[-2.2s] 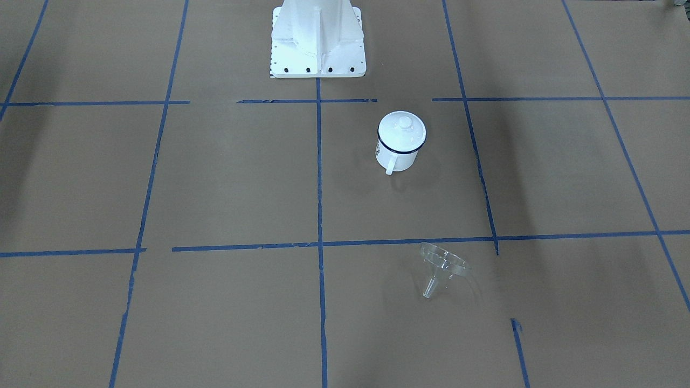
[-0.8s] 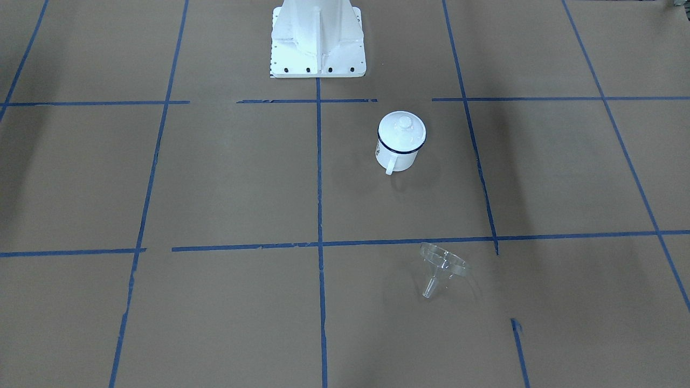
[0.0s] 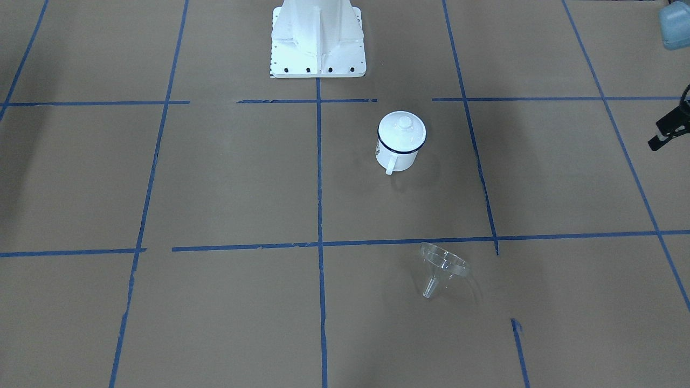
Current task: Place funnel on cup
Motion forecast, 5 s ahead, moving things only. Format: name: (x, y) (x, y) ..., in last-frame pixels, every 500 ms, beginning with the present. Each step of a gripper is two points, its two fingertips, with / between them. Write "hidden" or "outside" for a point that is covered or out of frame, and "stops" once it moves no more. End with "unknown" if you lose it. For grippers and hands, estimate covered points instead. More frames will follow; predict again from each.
white round lid: (402, 130) (402, 130) (402, 130) (402, 130) (402, 130) (402, 130) (402, 130) (409, 123) (424, 122) (446, 132) (464, 142)
robot's left gripper: outside/(651, 147) (581, 147)/(544, 150) (479, 143)/(443, 149) (434, 126)/(401, 134) (426, 124)/(394, 133) (420, 122)/(389, 130) (415, 123)/(393, 130) (416, 120)/(402, 124) (437, 107)/(424, 111) (469, 117)/(455, 122) (474, 137)/(462, 141)

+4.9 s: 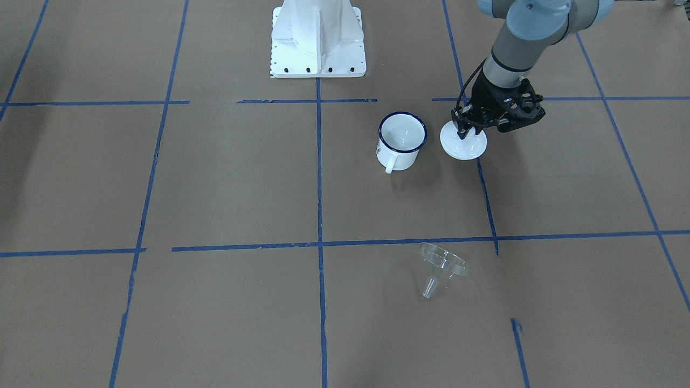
white round lid: (464, 140) (464, 148) (464, 155) (464, 162) stops
robot's left gripper: (474, 133)/(461, 137) (476, 148)/(464, 153) (475, 154)/(463, 158) (481, 137)/(450, 147) (493, 143)/(464, 158) (487, 185)/(476, 204) (478, 215)/(478, 237) (472, 239)/(477, 262) (463, 249)/(469, 270) (455, 251)/(458, 270) (451, 257)/(453, 272)

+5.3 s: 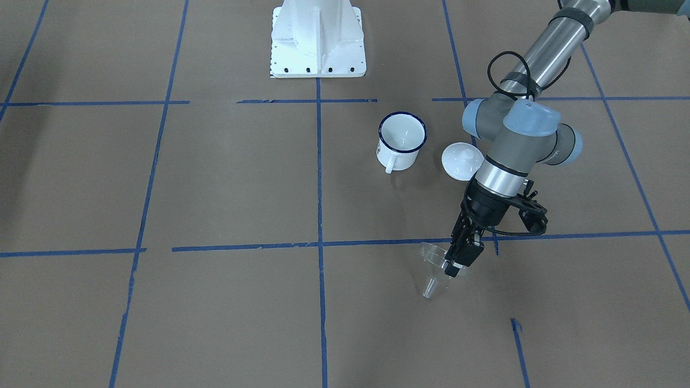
clear funnel: (442, 266) (442, 259) (443, 218) (442, 175) (431, 138) (422, 113) (414, 107) (408, 110) (404, 120) stops
robot's left gripper: (448, 264)/(449, 275) (446, 269)/(446, 270) (440, 243)/(440, 245) (443, 188)/(443, 190) (428, 149)/(428, 150) (416, 128)/(416, 129) (405, 122)/(404, 123) (398, 129)/(397, 130) (396, 137)/(396, 139) (403, 128)/(392, 147) (440, 123)/(417, 143)

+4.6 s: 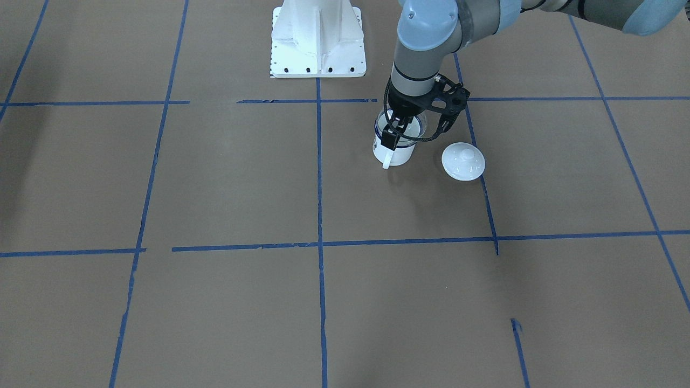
robot's left gripper: (407, 124)/(392, 147) (460, 126)/(431, 146) (567, 155)/(531, 165) (682, 171)/(640, 171) outside outside outside outside outside outside outside

